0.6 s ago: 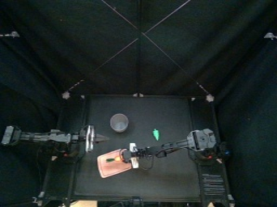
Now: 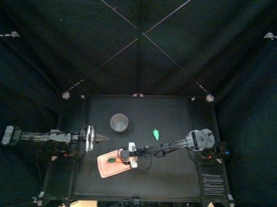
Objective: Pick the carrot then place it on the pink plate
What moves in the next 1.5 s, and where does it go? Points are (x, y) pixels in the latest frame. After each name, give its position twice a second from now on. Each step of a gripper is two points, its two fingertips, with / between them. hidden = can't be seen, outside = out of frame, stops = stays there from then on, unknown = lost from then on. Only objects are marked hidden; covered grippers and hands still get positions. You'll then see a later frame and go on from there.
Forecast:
orange toy carrot: (118, 160) (119, 162) (119, 167) (120, 169)
right gripper: (119, 153)/(120, 163) (138, 134)/(138, 146) (159, 137)/(158, 149) (164, 140)/(165, 151)

